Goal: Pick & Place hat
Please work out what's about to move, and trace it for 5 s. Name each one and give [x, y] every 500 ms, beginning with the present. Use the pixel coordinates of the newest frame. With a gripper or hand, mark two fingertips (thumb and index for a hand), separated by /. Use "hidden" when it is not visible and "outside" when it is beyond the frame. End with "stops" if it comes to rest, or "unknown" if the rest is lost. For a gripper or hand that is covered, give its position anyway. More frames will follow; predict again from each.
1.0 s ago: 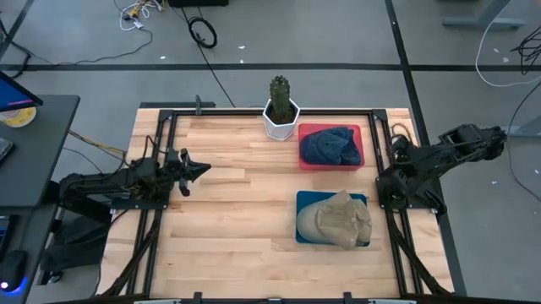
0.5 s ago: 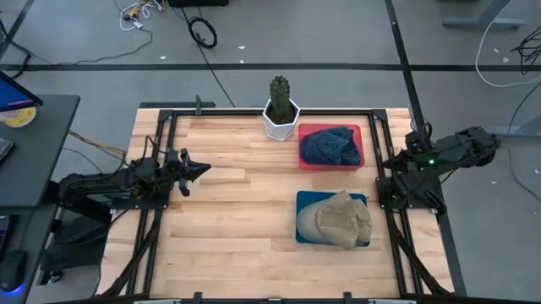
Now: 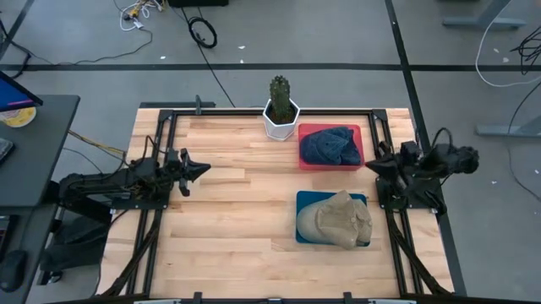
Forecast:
robot's right gripper: [365, 166]/[365, 166] [356, 187]/[356, 187] [355, 173]/[355, 173] [356, 182]/[356, 182] [339, 173]/[339, 173] stops

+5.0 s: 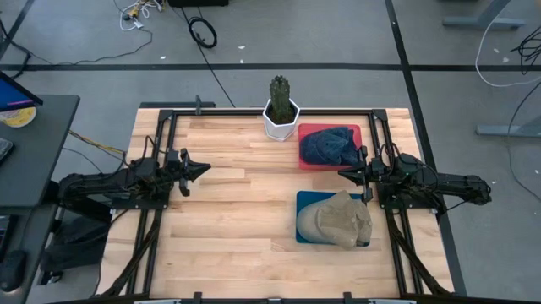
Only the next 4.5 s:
human hand: outside outside outside [0, 254]/[13, 244] [0, 268]/[5, 256] [0, 267]/[7, 254] stops

